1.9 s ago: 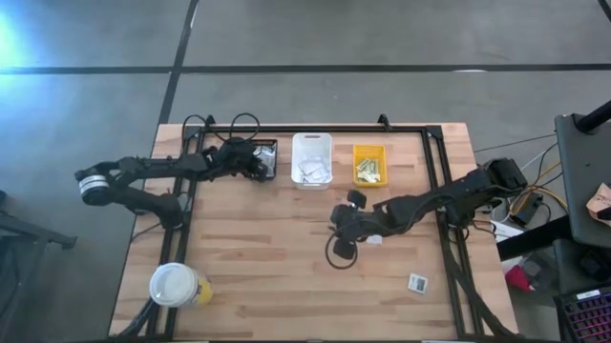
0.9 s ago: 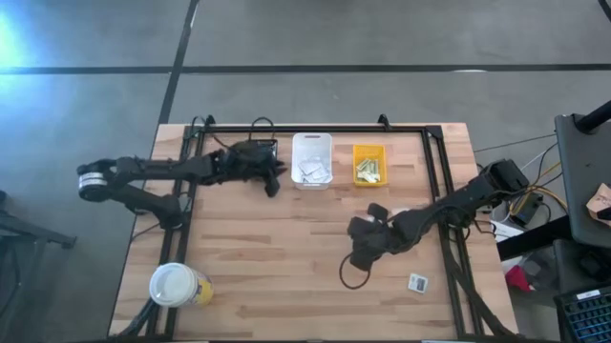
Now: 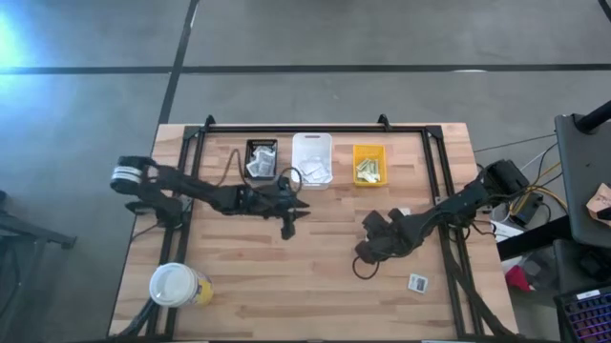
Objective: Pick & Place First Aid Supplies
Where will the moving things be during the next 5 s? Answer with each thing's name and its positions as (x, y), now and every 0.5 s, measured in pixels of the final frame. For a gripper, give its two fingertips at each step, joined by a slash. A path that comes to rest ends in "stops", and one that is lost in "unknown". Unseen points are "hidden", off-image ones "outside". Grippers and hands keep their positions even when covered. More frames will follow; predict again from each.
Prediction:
large white packet: hidden (364, 234) (341, 237) (328, 243) (329, 244) (329, 243) (328, 241) stops
robot's left gripper: (308, 206)/(309, 211) (317, 214)/(318, 219) (320, 217)/(321, 223) (322, 221)/(322, 227) (324, 231)/(323, 235) (328, 237)/(328, 237) (323, 235)/(323, 235) (319, 235)/(319, 235) (319, 237)/(319, 237) (318, 239)/(318, 239) (311, 238)/(311, 238)
robot's right gripper: (369, 233)/(369, 233) (361, 237)/(361, 237) (339, 243)/(339, 243) (325, 248)/(325, 248) (337, 243)/(337, 243) (346, 254)/(346, 253) (342, 259)/(341, 259) (335, 258)/(333, 252) (328, 254)/(326, 248) (332, 248)/(330, 243) (336, 250)/(334, 245)

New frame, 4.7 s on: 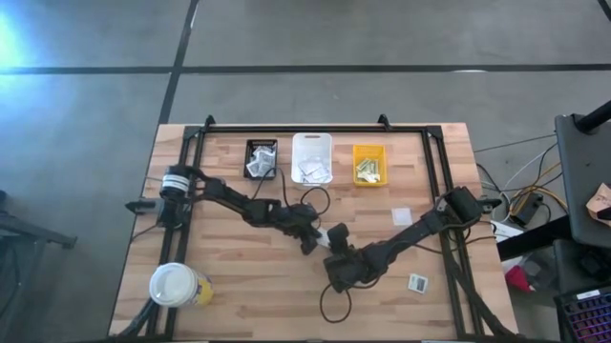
large white packet: (325, 238) (325, 239) (325, 239) (325, 240) (325, 239) (324, 228) (319, 198) (314, 170) stops
robot's left gripper: (315, 239)/(315, 239) (311, 238)/(311, 238) (312, 238)/(312, 238) (313, 239)/(313, 239) (309, 226)/(309, 226) (293, 205)/(293, 205) (282, 201)/(282, 201) stops
robot's right gripper: (333, 250)/(331, 246) (335, 250)/(334, 245) (332, 253)/(331, 249) (332, 250)/(332, 250) (332, 248)/(332, 248) (332, 235)/(332, 235) (331, 201)/(331, 201) (322, 172)/(322, 172) (318, 173)/(318, 172) (319, 170)/(322, 164) (349, 200)/(351, 195)

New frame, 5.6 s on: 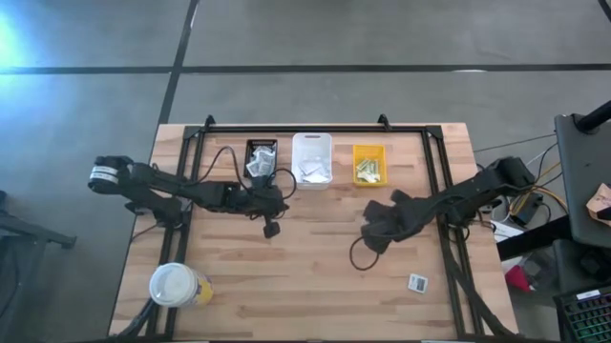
square white packet: hidden hidden hidden hidden hidden hidden (352, 228) (336, 232) hidden hidden hidden
robot's left gripper: (288, 207)/(288, 207) (293, 206)/(293, 206) (293, 203)/(294, 209) (292, 203)/(294, 209) (292, 203)/(294, 209) (293, 210)/(294, 216) (305, 218)/(306, 224) (314, 220)/(315, 225) (314, 222)/(315, 227) (312, 232)/(312, 236) (309, 230)/(309, 234)
robot's right gripper: (378, 220)/(379, 218) (402, 220)/(402, 220) (384, 228)/(384, 228) (375, 229)/(375, 229) (393, 222)/(393, 222) (376, 230)/(377, 230) (356, 235)/(356, 235) (341, 238)/(341, 238) (321, 245)/(321, 245) stops

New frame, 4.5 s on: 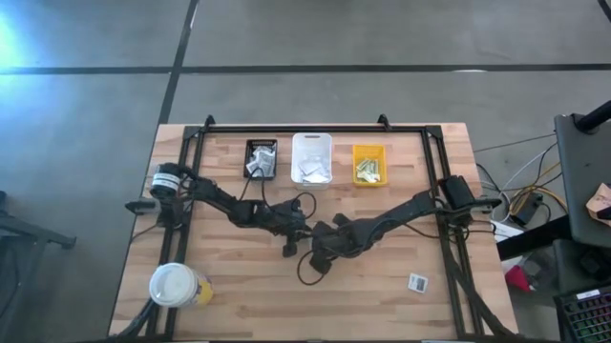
square white packet: hidden hidden (318, 237) (318, 237) (317, 237) (317, 237) (317, 238) (317, 239) (316, 235) (315, 218) (312, 189)
robot's left gripper: (312, 232)/(312, 236) (309, 230)/(309, 234) (307, 231)/(307, 234) (307, 231)/(307, 234) (307, 232)/(307, 235) (306, 232)/(307, 235) (305, 236)/(306, 239) (305, 239)/(306, 241) (301, 225)/(301, 228) (290, 214)/(291, 217) (291, 214)/(292, 217)
robot's right gripper: (320, 245)/(320, 244) (320, 244)/(321, 244) (337, 246)/(337, 246) (333, 253)/(331, 249) (330, 243)/(327, 239) (324, 245)/(322, 241) (321, 242)/(320, 238) (318, 239)/(318, 239) (321, 239)/(321, 239) (320, 215)/(320, 215) (322, 179)/(322, 179)

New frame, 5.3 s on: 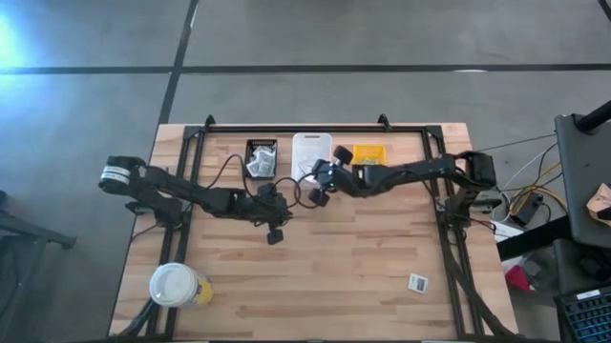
small printed wipe packet: (417, 283) (417, 283) (417, 283) (417, 283) (417, 283) (417, 283) hidden hidden hidden (376, 262) (351, 252)
robot's right gripper: (316, 170)/(316, 170) (315, 167)/(315, 166) (323, 173)/(327, 167) (343, 212)/(345, 209) (359, 248)/(359, 248) (392, 283)/(392, 283) (414, 288)/(414, 288) (422, 284)/(422, 284) (408, 281)/(409, 281) (382, 264)/(382, 264) (354, 252)/(354, 252)

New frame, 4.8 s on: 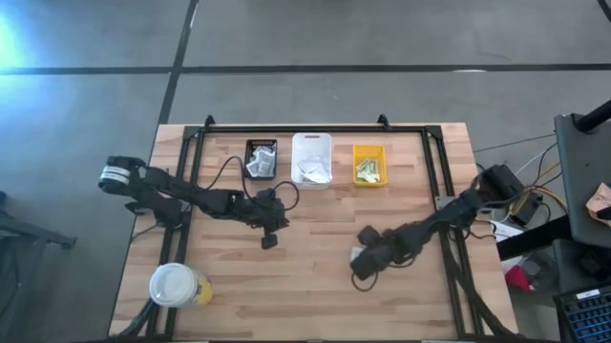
small printed wipe packet: (359, 255) (338, 246) (332, 243) (329, 242) (326, 242) (325, 242) (322, 242) stops
robot's left gripper: (288, 222)/(288, 225) (296, 225)/(296, 228) (310, 231)/(310, 235) (323, 236)/(323, 239) (321, 240)/(321, 240) (317, 240)/(317, 240) (313, 241)/(313, 241) (306, 242)/(306, 242) (306, 243)/(306, 243) (305, 247)/(305, 247) (309, 249)/(309, 249)
robot's right gripper: (366, 257)/(366, 257) (345, 248)/(345, 247) (337, 243)/(337, 243) (332, 243)/(332, 243) (328, 243)/(328, 243) (338, 252)/(338, 252) (335, 260)/(334, 258) (329, 255)/(327, 247) (325, 248)/(324, 240) (323, 243)/(322, 238) (323, 241)/(323, 241)

